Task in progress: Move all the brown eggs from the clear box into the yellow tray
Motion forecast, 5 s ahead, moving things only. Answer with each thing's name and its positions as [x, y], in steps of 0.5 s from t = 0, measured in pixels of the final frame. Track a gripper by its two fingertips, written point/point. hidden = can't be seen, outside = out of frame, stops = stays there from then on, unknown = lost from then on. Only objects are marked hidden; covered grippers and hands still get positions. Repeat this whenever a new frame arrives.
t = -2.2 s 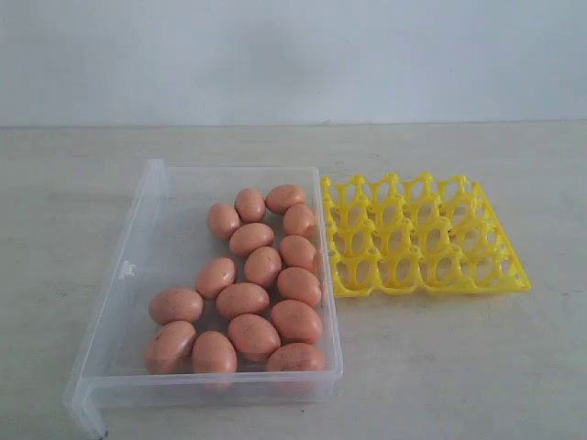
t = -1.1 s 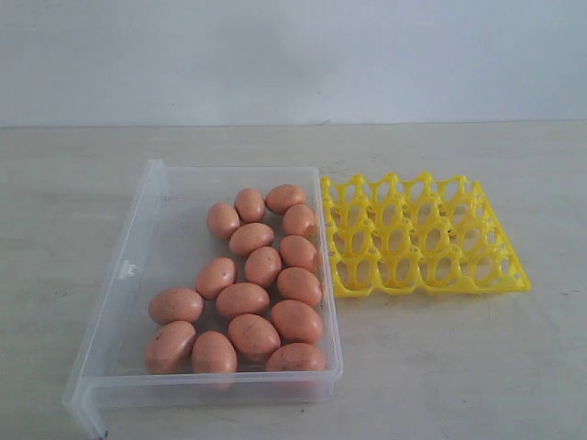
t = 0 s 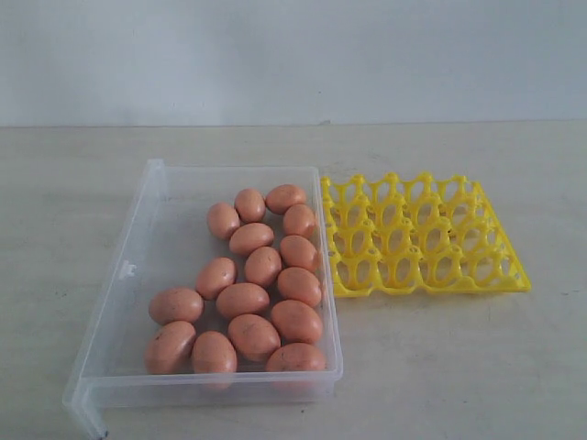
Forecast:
brown egg: [262, 267] [262, 267] [262, 267] [264, 267] [267, 264] [266, 254] [267, 257] [265, 262] [264, 264] [251, 248] hidden
brown egg: [216, 278] [216, 278] hidden hidden [207, 275] [204, 262] [226, 263] [201, 264] [197, 261] [200, 260] [195, 262]
brown egg: [175, 306] [175, 306] [175, 306] [175, 307] [179, 306] [193, 297] [196, 303] [198, 306] [201, 301] [207, 291] [217, 301]
brown egg: [242, 301] [242, 301] [242, 301] [244, 300] [251, 296] [263, 293] [266, 302] stops
robot's right gripper: outside [283, 139]/[284, 138] [211, 314]/[234, 261] [222, 309]/[235, 257] [228, 318]/[241, 278] [227, 246]/[233, 235] [232, 251]/[272, 222] [245, 262]/[278, 244] [239, 282]/[283, 258] [232, 261]/[265, 242] [157, 109]/[200, 88]

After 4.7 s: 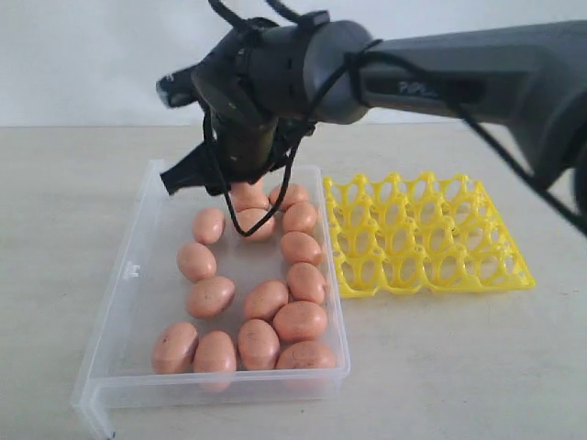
brown egg: [245, 179] hidden hidden [521, 38] [399, 138] [347, 134] [347, 131] [355, 165] [345, 168] [343, 182] [343, 188]
brown egg: [208, 225] [225, 225] [230, 228] [245, 241] [250, 245] stops
brown egg: [210, 296] [224, 306] stops
brown egg: [253, 225] [254, 252] [264, 265] stops
robot's right gripper: [223, 192]/[259, 175] [232, 67]/[271, 36] outside outside [362, 157]/[378, 142] [327, 140]/[350, 121] [323, 130]/[345, 121] [335, 162]/[355, 155] [325, 168]/[347, 157] [322, 176]/[347, 163] [300, 48]/[304, 45]

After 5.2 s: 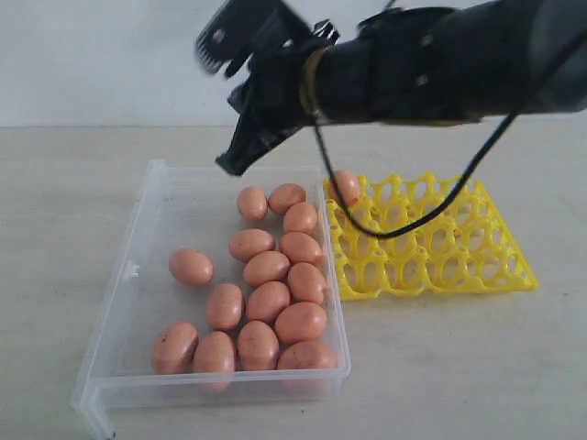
brown egg: [191, 266] [191, 266] [191, 266] [191, 266] [193, 263] [202, 236] hidden hidden hidden hidden [361, 136]
robot's right gripper: [233, 74]/[234, 74] [163, 226]/[164, 225] [133, 256]/[173, 221] [157, 256]/[192, 220] [167, 274]/[200, 238] [196, 234]/[221, 205] [266, 64]/[308, 40] [537, 55]/[585, 60] [539, 12]/[573, 3] outside [354, 133]/[366, 134]

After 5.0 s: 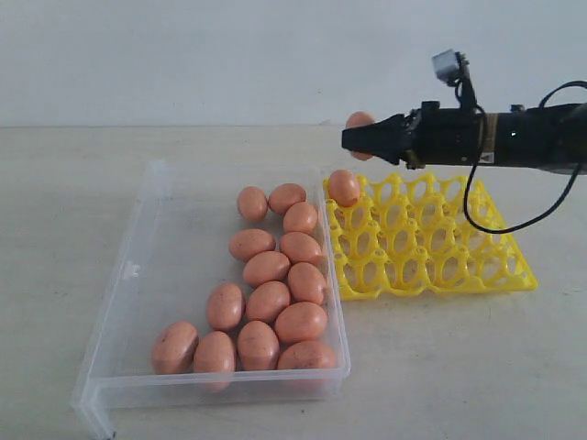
brown egg: [361, 136] [365, 156] [374, 156] [379, 159] [377, 164] [375, 166] [376, 170] [379, 187] stops
robot's right gripper: [348, 136]/[361, 136] [343, 166]/[363, 160] [360, 164]/[380, 149] [362, 172]/[380, 155] [364, 178]/[382, 161] [363, 179]/[381, 163] [363, 179]/[380, 162] [358, 183]/[387, 157] [354, 53]/[356, 52] [243, 51]/[244, 50] [202, 197]/[202, 196]

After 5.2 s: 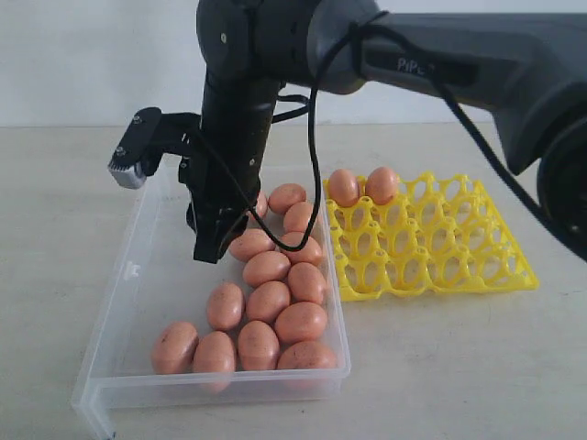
brown egg: [251, 246] [251, 246] hidden hidden [270, 179] [369, 37] [499, 56] [442, 144] [415, 166] [414, 169] [414, 177]
robot's right gripper: [210, 249]/[215, 231] [241, 229]/[255, 193] [247, 244]/[263, 209] [242, 266]/[258, 234] [202, 202]/[223, 172] [361, 66]/[404, 70] [510, 10]/[526, 21] [405, 164]/[418, 159] [393, 175]/[411, 165] [397, 177]/[417, 166] [391, 179]/[418, 166]

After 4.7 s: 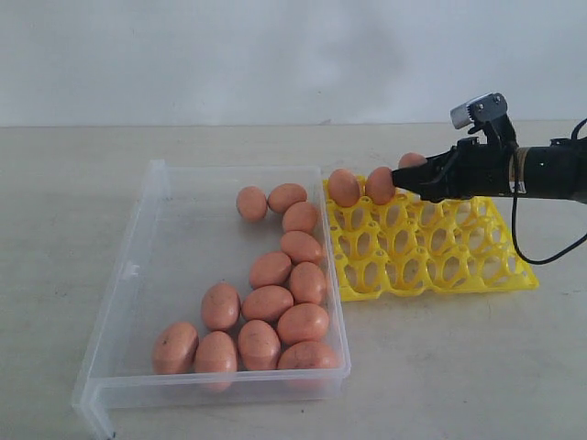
brown egg: [414, 172] [414, 181] stops
brown egg: [220, 306] [220, 306] [220, 306] [220, 306] [220, 306] [220, 306] [220, 306] [219, 308] [208, 290] [182, 223] [147, 139]
robot's right gripper: [396, 178]/[415, 168] [390, 176]/[420, 162] [392, 50]/[416, 56] [182, 115]/[182, 115] [329, 112]/[329, 112] [228, 230]/[230, 230] [185, 275]/[255, 263] [175, 297]/[243, 288] [193, 312]/[235, 303] [172, 242]/[214, 235] [61, 71]/[113, 64]

